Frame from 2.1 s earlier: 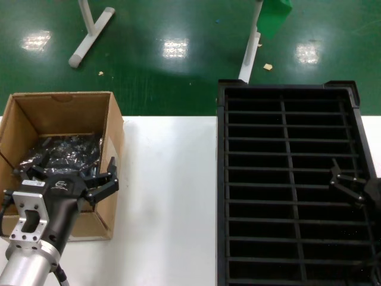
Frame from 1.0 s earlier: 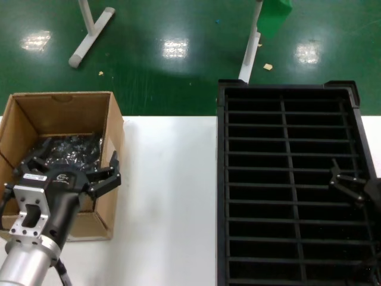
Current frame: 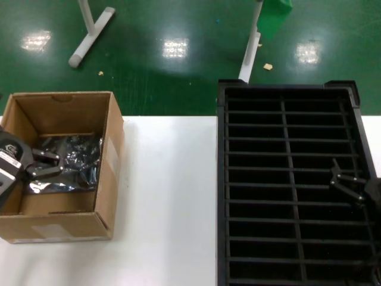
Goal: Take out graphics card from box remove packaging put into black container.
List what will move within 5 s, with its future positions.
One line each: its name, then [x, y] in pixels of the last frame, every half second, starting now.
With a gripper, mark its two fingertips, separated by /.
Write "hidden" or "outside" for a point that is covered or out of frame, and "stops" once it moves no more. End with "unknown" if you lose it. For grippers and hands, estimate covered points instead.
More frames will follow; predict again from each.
left gripper: [1, 95]/[68, 145] [41, 122]/[70, 177] [37, 123]/[62, 181] [38, 127]/[58, 184] [51, 126]/[65, 181] [59, 128]/[69, 183] [59, 125]/[67, 180] [60, 127]/[67, 174] [64, 136]/[68, 171] [65, 153]/[66, 161] [66, 154]/[66, 158]

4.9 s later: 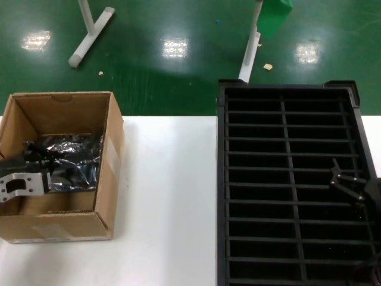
translucent anti-static bag: [67, 157] [66, 157] [63, 158] [60, 158] [52, 145] [51, 131] [63, 126] [120, 152] [157, 173] [181, 196] [192, 206]
black graphics card: [68, 157] [66, 157] [63, 161] [59, 161] [51, 148] [50, 135] [62, 130] [120, 155] [156, 176] [180, 200] [191, 209]
left gripper: [65, 155]/[66, 159] [66, 148]/[68, 152] [53, 146]/[54, 150] [51, 146]/[53, 150] [38, 133]/[39, 138] [32, 118]/[34, 123] [44, 111]/[46, 116] [114, 132]/[116, 136] [157, 152]/[158, 157] [181, 179]/[182, 184] [192, 197]/[192, 203]
right gripper: [333, 159]/[380, 151] [333, 159]/[380, 151] [333, 159]/[380, 151] [333, 159]/[380, 151] [333, 159]/[380, 151] [333, 159]/[380, 151] [332, 159]/[380, 151] [325, 160]/[380, 153] [296, 178]/[341, 160] [276, 188]/[301, 169] [278, 196]/[287, 187]

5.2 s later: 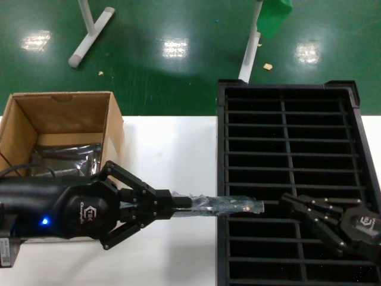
translucent anti-static bag: [192, 206] [192, 216] [194, 222] [196, 217] [182, 225] [173, 228] [175, 225] [185, 222] [195, 224] [191, 233] [184, 238]
black graphics card: [191, 207] [192, 220] [193, 228] [194, 222] [180, 231] [171, 234] [173, 230] [183, 226] [192, 228] [187, 236] [181, 241]
left gripper: [192, 202]/[192, 208] [194, 201]/[194, 206] [197, 200]/[197, 205] [200, 201]/[200, 207] [183, 204]/[183, 209] [174, 205]/[174, 210] [177, 205]/[177, 210] [187, 205]/[187, 210] [196, 209]/[196, 214] [191, 218]/[191, 224] [185, 223]/[185, 229]
right gripper: [280, 201]/[283, 196] [261, 219]/[264, 214] [245, 236]/[248, 230] [242, 242]/[245, 236] [245, 229]/[248, 224] [241, 220]/[244, 215] [237, 217]/[240, 212] [238, 217]/[241, 212] [240, 220]/[243, 215] [238, 225]/[241, 219] [234, 229]/[236, 223]

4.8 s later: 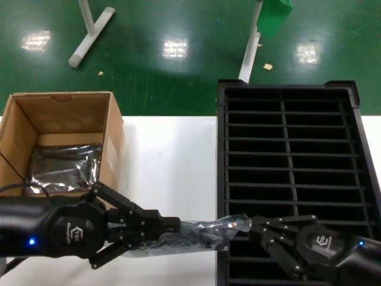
translucent anti-static bag: [180, 237] [190, 240] [205, 232] [210, 225] [212, 223] [213, 224] [214, 226] [214, 231] [214, 235] [214, 236] [206, 236]
black graphics card: [177, 241] [188, 242] [201, 236] [206, 229] [208, 228] [208, 228] [209, 228] [209, 232] [210, 235] [209, 238] [205, 238]
left gripper: [180, 223]/[180, 228] [191, 224]/[191, 229] [206, 214]/[206, 219] [211, 205]/[211, 211] [213, 201]/[213, 207] [214, 203]/[214, 208] [215, 204]/[215, 210] [215, 209]/[215, 215] [214, 214]/[214, 219] [216, 211]/[216, 217] [207, 210]/[207, 215]
right gripper: [234, 227]/[236, 221] [233, 231]/[236, 225] [242, 233]/[245, 227] [247, 235]/[249, 228] [249, 235]/[251, 229] [245, 238]/[248, 230] [239, 245]/[242, 232] [235, 249]/[239, 231] [231, 253]/[236, 230] [230, 247]/[234, 233] [230, 243]/[232, 234]

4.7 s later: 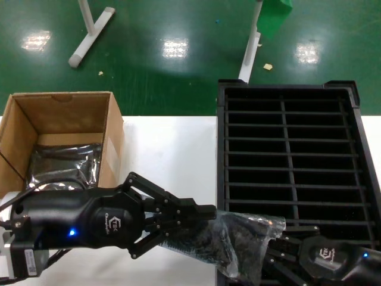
translucent anti-static bag: [214, 236] [201, 236] [183, 230] [159, 219] [140, 214] [132, 211] [124, 208] [116, 206] [115, 206] [117, 207] [122, 212]
black graphics card: [209, 239] [203, 238] [199, 235] [206, 232] [235, 231] [282, 234] [330, 237] [348, 239] [344, 235] [341, 231] [343, 234]
left gripper: [216, 210]/[216, 216] [202, 210]/[202, 215] [180, 202]/[180, 208] [150, 194]/[151, 200] [132, 197]/[133, 202] [126, 195]/[127, 200] [120, 194]/[121, 199] [112, 192]/[113, 196] [111, 191]/[112, 196] [113, 192]/[114, 197] [116, 197]/[117, 202]
right gripper: [230, 244]/[233, 234] [229, 242]/[232, 234] [229, 239]/[231, 234] [235, 235]/[237, 229] [263, 231]/[265, 226] [309, 232]/[310, 227] [355, 232]/[356, 227] [374, 233]/[374, 228] [369, 231]/[370, 226] [365, 228]/[366, 223] [368, 230]/[368, 225]

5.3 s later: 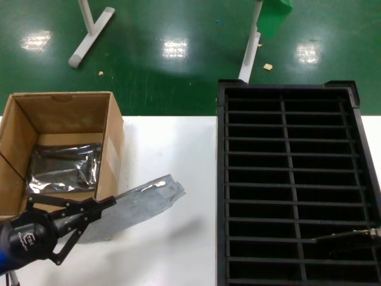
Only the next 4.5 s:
translucent anti-static bag: [121, 212] [119, 214] [116, 213] [112, 214] [110, 217] [109, 221] [108, 224] [109, 227] stops
black graphics card: [352, 241] [354, 243] [341, 250] [349, 262] [363, 270] [357, 256] [352, 246] [352, 246] [353, 243] [356, 244]
left gripper: [114, 198]/[116, 203] [113, 201]/[115, 205] [110, 199]/[112, 203] [106, 201]/[108, 205] [105, 203]/[107, 208] [105, 206]/[107, 210] [105, 209]/[107, 213] [106, 212]/[108, 216] stops
right gripper: [377, 235]/[377, 231] [379, 235]/[379, 230] [367, 242]/[366, 237] [372, 248]/[370, 243] [380, 254]/[380, 249] [379, 240]/[376, 235] [372, 234]/[370, 229] [370, 234]/[368, 229] [370, 230]/[368, 225] [373, 232]/[370, 227]

